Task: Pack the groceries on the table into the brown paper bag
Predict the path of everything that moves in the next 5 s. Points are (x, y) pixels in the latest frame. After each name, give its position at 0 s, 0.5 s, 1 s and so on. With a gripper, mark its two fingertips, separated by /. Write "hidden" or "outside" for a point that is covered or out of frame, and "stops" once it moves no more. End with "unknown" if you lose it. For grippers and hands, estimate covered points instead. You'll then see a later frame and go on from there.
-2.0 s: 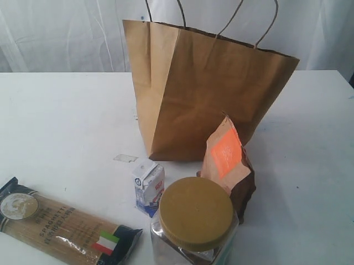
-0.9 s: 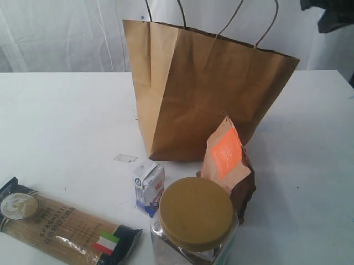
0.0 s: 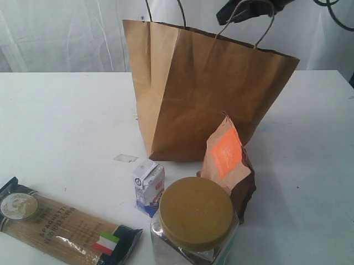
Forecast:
robot's left gripper: outside outside outside outside outside outside outside outside outside (44, 100)/(46, 100) outside/(1, 61)
robot's right gripper: (217, 22)/(230, 20) (211, 32)/(225, 26) (215, 41)/(226, 37) (224, 28)/(225, 28) outside (268, 12)/(268, 12) (321, 2)/(321, 2) (313, 72)/(313, 72) (326, 52)/(326, 52) (279, 139)/(279, 139) (232, 163)/(235, 158)

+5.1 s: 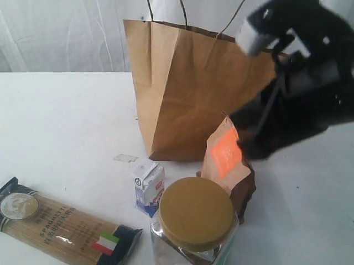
brown paper bag: (202, 88) (202, 88) (202, 88) (202, 88) (202, 88) (200, 90) (195, 94) (191, 93) (190, 93) stops
brown pouch with orange label: (228, 172) (228, 172) (228, 172) (228, 172) (228, 172) (228, 174) (227, 178) stops
robot's left gripper: outside (4, 100)/(6, 101) (118, 64)/(120, 66) (175, 47)/(182, 52) (201, 42)/(207, 72) (200, 24)/(206, 56) (193, 56)/(193, 58) (176, 59)/(176, 61) (174, 62)/(174, 64) (174, 62)/(174, 64) (164, 75)/(164, 77)
robot's right gripper: (233, 125)/(237, 121) (305, 6)/(310, 6) (263, 18)/(289, 15) (276, 39)/(304, 39) (267, 40)/(292, 44) (263, 43)/(287, 46) (254, 17)/(276, 18) (207, 20)/(221, 18) (193, 39)/(211, 30) (188, 52)/(203, 45) (208, 42)/(208, 42)

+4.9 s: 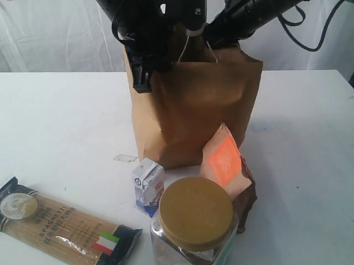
robot's left gripper: (168, 69)/(169, 71) (156, 70)/(156, 72) (163, 55)/(163, 57) (158, 49)/(162, 71) (155, 22)/(163, 58) outside outside outside outside outside outside
robot's right gripper: (207, 44)/(207, 44) (211, 29)/(211, 29) (210, 33)/(211, 33) (205, 29)/(221, 25) (213, 11)/(229, 7) (240, 31)/(244, 29) (287, 17)/(288, 17) outside outside outside (261, 142)/(261, 142)

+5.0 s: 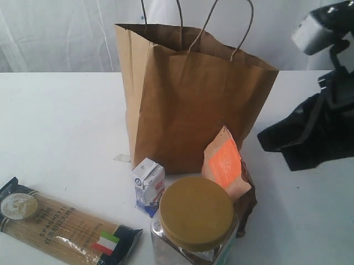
brown pouch with orange label: (228, 182) (228, 182) (228, 182) (233, 158) (238, 135) (239, 73) hidden hidden (215, 1) (204, 5) (197, 10)
robot's right gripper: (261, 142)/(261, 142) (230, 159)/(250, 146) (219, 172)/(246, 161) (217, 186)/(240, 179) (228, 149)/(245, 143) (249, 52)/(268, 46) outside outside outside outside outside

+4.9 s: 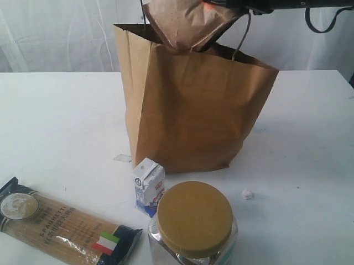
brown pouch with orange label: (196, 10) (198, 12) (201, 15) (201, 23) hidden hidden hidden hidden hidden hidden hidden
robot's right gripper: outside (203, 5)/(215, 2) (206, 8)/(218, 4) (205, 20)/(217, 15) (203, 27)/(221, 23) outside outside (320, 40)/(320, 40) (288, 85)/(306, 82) (280, 170)/(294, 167) (243, 197)/(266, 187)

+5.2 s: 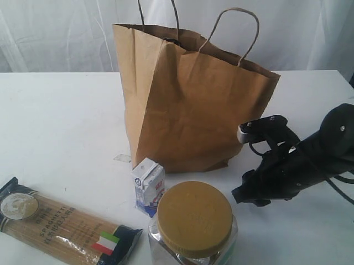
clear jar with gold lid: (193, 232) (193, 232) (193, 232) (193, 232) (193, 232) (193, 232) (193, 232) (193, 232) (193, 232) (189, 231) (183, 229)
robot's right gripper: (239, 199)/(261, 190) (242, 197)/(255, 192) (243, 200)/(249, 198) (244, 200)/(249, 198) (261, 10)/(265, 12) (235, 12)/(237, 15) (202, 42)/(203, 43) (219, 21)/(222, 23) (342, 27)/(342, 27) (271, 179)/(271, 179) (250, 250)/(254, 242)

